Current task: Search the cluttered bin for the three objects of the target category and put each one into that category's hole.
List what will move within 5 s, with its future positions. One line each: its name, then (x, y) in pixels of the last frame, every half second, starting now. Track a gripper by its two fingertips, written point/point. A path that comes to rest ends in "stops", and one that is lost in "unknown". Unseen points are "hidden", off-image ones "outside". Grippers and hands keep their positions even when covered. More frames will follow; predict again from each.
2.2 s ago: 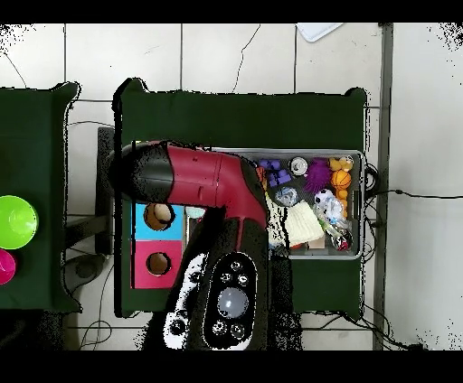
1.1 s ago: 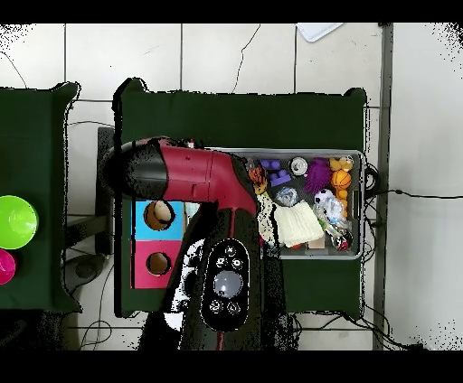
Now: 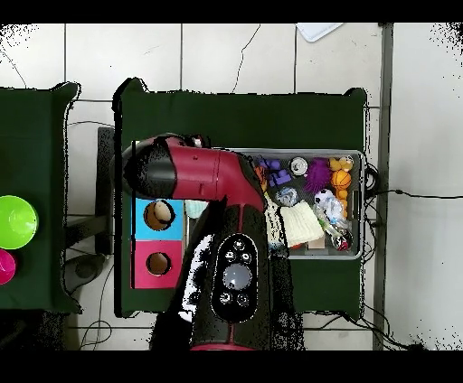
crumpled plastic wrapper: hidden hidden hidden (175, 151) (174, 152) (175, 152) (175, 152) (173, 153) (167, 155) (163, 156) (162, 157)
gripper: (189, 140)/(189, 140) (191, 141)/(191, 141) (191, 148)/(191, 148) (188, 154)/(188, 154) (188, 159)/(188, 159) (187, 160)/(187, 160) (182, 161)/(182, 161) (169, 164)/(169, 164) (161, 168)/(161, 168) (161, 169)/(161, 169) (165, 166)/(165, 166)

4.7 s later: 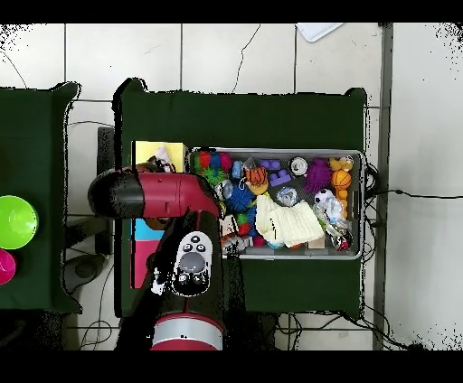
gripper: (162, 168)/(162, 168) (166, 166)/(166, 166) (166, 165)/(166, 165) (169, 159)/(169, 159) (169, 155)/(169, 155) (167, 159)/(167, 159) (157, 167)/(157, 167) (159, 159)/(159, 159) (161, 159)/(161, 159) (167, 164)/(167, 164) (165, 168)/(165, 168)

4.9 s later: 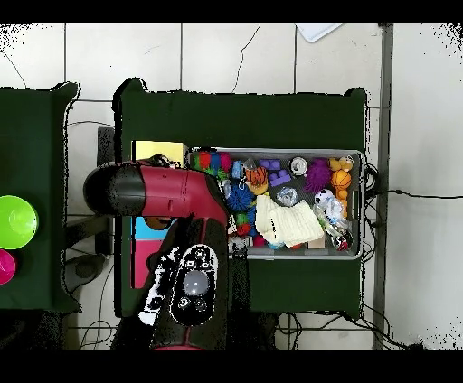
gripper: (166, 167)/(166, 167) (155, 173)/(155, 173) (147, 174)/(147, 174) (151, 169)/(151, 169) (161, 158)/(161, 158) (167, 159)/(167, 159) (171, 158)/(171, 158) (170, 151)/(170, 151) (169, 155)/(169, 155) (164, 159)/(164, 159) (168, 143)/(168, 143)

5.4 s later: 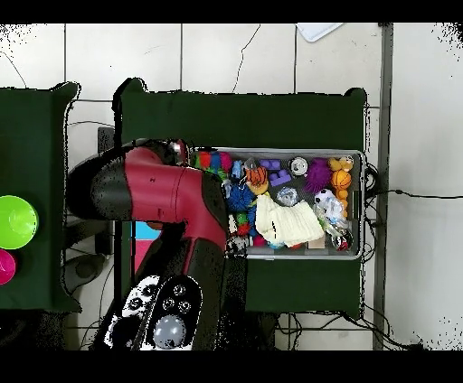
gripper: (177, 139)/(177, 139) (183, 137)/(183, 137) (181, 149)/(181, 149) (174, 156)/(174, 156) (170, 158)/(170, 158) (165, 156)/(165, 156) (162, 154)/(162, 154) (161, 155)/(161, 155) (162, 158)/(162, 158) (165, 164)/(165, 164) (165, 167)/(165, 167)

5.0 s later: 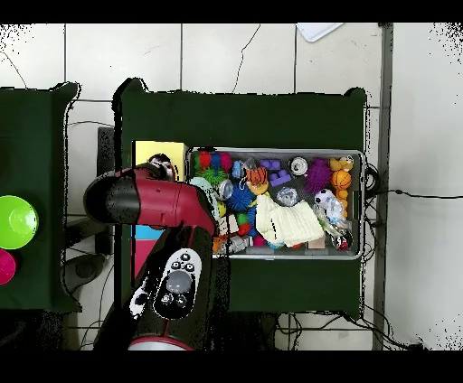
gripper: (165, 167)/(165, 167) (156, 167)/(156, 167) (151, 167)/(151, 167) (155, 165)/(155, 165) (160, 168)/(160, 168) (167, 167)/(167, 167) (171, 163)/(171, 163) (170, 163)/(170, 163) (159, 171)/(159, 171) (154, 171)/(154, 171) (159, 149)/(159, 149)

